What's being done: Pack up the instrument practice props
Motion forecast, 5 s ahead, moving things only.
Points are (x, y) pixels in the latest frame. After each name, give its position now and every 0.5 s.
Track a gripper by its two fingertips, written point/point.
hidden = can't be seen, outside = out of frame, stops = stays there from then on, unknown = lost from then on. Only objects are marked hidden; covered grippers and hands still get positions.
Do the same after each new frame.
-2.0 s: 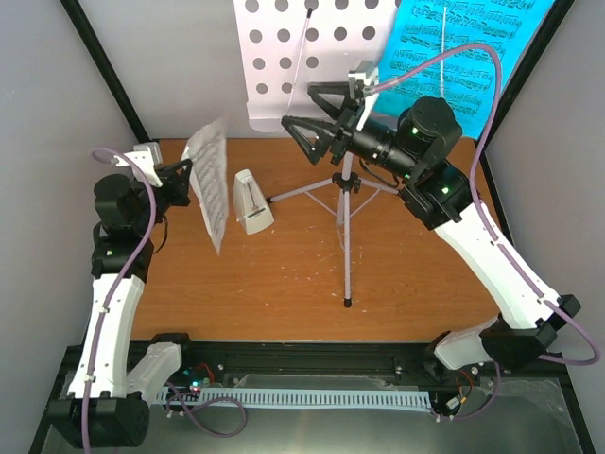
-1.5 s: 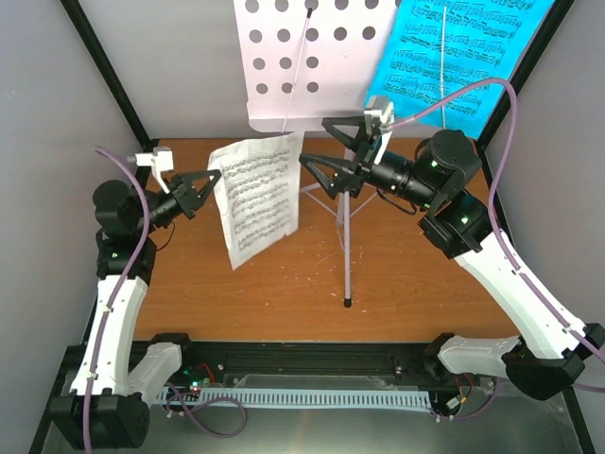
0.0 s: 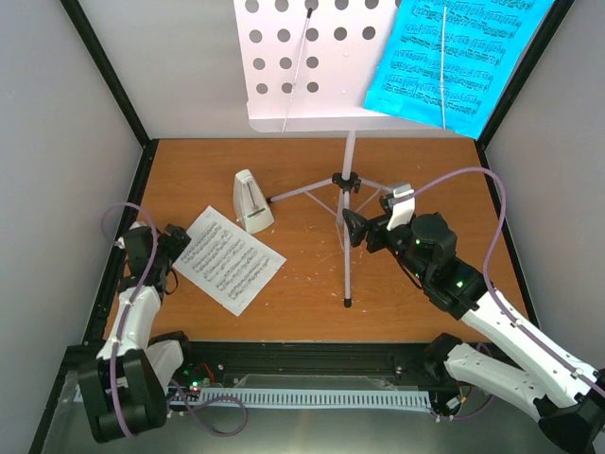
blue sheet of music: (454, 59) (454, 59) (454, 59) (461, 61) (470, 65) (452, 64) (445, 63) stops
pink tripod music stand: (358, 87) (358, 87) (358, 87) (366, 89) (376, 92) (371, 88) (366, 87) stops
robot's left gripper: (162, 254)/(181, 229) (165, 195)/(192, 184) (193, 180)/(218, 181) (194, 180)/(219, 183) (191, 173)/(217, 177) (191, 175)/(217, 178) (187, 168)/(214, 172) (192, 132)/(217, 143) (259, 102)/(276, 123) (309, 79)/(322, 98) (328, 84)/(339, 99)
robot's right gripper: (345, 210)/(380, 199) (353, 198)/(382, 193) (335, 171)/(355, 160) (336, 151)/(340, 147) (344, 158)/(350, 155) (336, 147)/(342, 145) (322, 162)/(356, 151) (328, 209)/(355, 190) (323, 234)/(329, 202) (355, 168)/(374, 133) (368, 86)/(403, 74)

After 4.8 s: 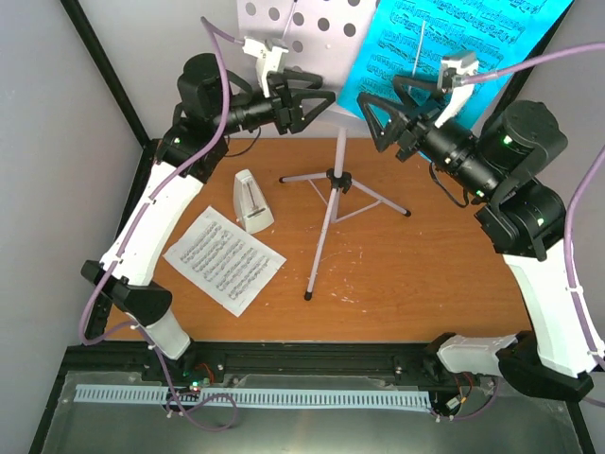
blue sheet of music: (442, 62) (442, 62) (442, 62) (443, 62) (444, 63) (446, 64) (417, 56) (287, 61) (178, 95) (144, 162) (149, 206)
robot's left gripper: (322, 82)/(334, 97) (333, 87)/(344, 102) (343, 97)/(353, 108) (350, 100)/(357, 109) (354, 96)/(358, 103) (360, 98)/(360, 98) (335, 84)/(335, 84) (204, 47)/(204, 47) (85, 64)/(86, 64) (82, 157)/(83, 157) (103, 178)/(104, 177)
robot's right gripper: (361, 96)/(394, 80) (395, 73)/(434, 65) (393, 71)/(426, 66) (388, 74)/(406, 71) (391, 78)/(399, 77) (395, 80)/(396, 79) (397, 81)/(397, 81) (398, 77)/(399, 77) (385, 81)/(400, 78) (377, 99)/(417, 81) (392, 146)/(431, 120)

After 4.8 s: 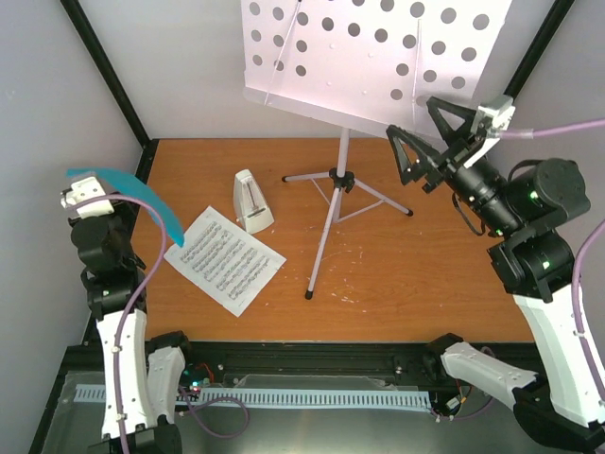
blue sheet of music: (137, 198) (175, 224) (197, 223) (200, 215) stops
robot's left gripper: (92, 182)/(92, 182) (154, 185)/(155, 186) (188, 203)/(197, 206) (161, 172)/(197, 178) (262, 171)/(284, 183) (321, 208)/(337, 218) (329, 202)/(338, 209) (329, 215)/(332, 218) (324, 222)/(332, 231) (323, 233)/(326, 236) (323, 232)/(325, 235)
robot's right gripper: (390, 126)/(429, 100) (396, 173)/(435, 157) (382, 191)/(417, 183) (382, 199)/(418, 194) (371, 201)/(403, 203) (365, 211)/(393, 218) (366, 212)/(394, 220) (355, 218)/(381, 216) (343, 222)/(360, 217) (340, 212)/(352, 209) (343, 212)/(344, 211)

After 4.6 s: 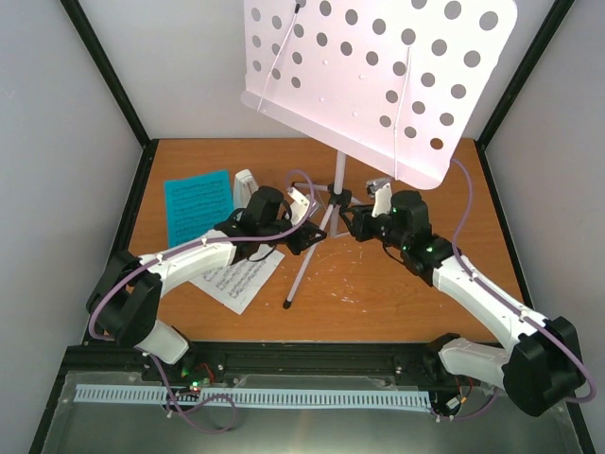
robot's left gripper: (323, 233)/(325, 236) (322, 232)/(325, 235) (322, 232)/(325, 235) (314, 217)/(330, 233) (316, 221)/(329, 233) (316, 226)/(326, 235) (316, 228)/(323, 235) (319, 233)/(322, 235) stops
robot's right gripper: (340, 211)/(350, 209) (343, 212)/(344, 212) (348, 214)/(350, 212) (346, 225)/(380, 205) (353, 206)/(375, 213) (340, 201)/(355, 209) (339, 199)/(350, 202) (342, 201)/(349, 202) (340, 203)/(343, 202) (342, 202)/(345, 200) (344, 215)/(379, 189)

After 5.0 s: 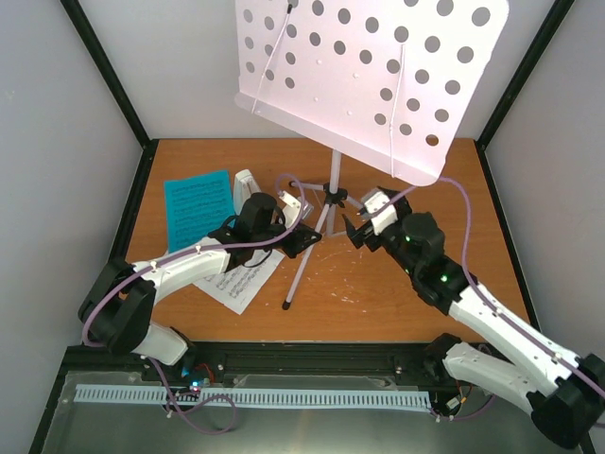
robot's right gripper: (344, 215)/(378, 189) (357, 209)/(377, 221) (345, 193)/(343, 214) (344, 197)/(342, 209) (341, 201)/(340, 204) (342, 202)/(342, 204) (345, 205)/(347, 206) (346, 209)/(349, 207) (354, 205)/(368, 189) (355, 217)/(391, 208) (353, 194)/(360, 215)

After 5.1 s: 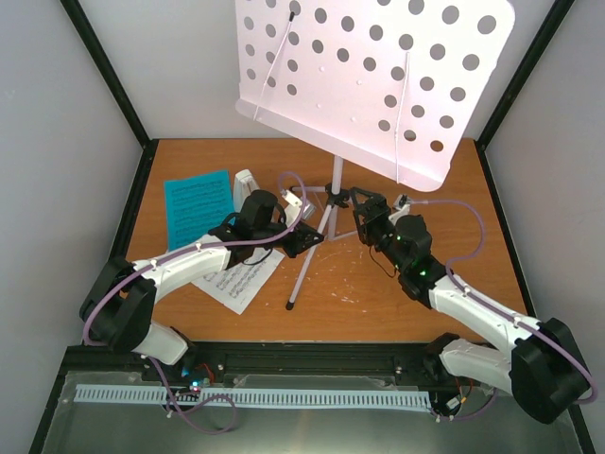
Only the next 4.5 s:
robot's left gripper: (320, 236)/(323, 238) (320, 236)/(323, 238) (319, 235)/(321, 238) (319, 235)/(321, 238) (319, 234)/(321, 237) (309, 213)/(325, 231) (314, 227)/(322, 237) (317, 229)/(322, 234) stops
robot's right gripper: (352, 189)/(355, 209) (343, 192)/(344, 207) (341, 197)/(341, 202) (340, 199)/(341, 201) (340, 205)/(350, 201) (363, 198)/(388, 193) (348, 162)/(360, 149) (339, 154)/(342, 135) (328, 150)/(328, 136) (325, 149)/(326, 142)

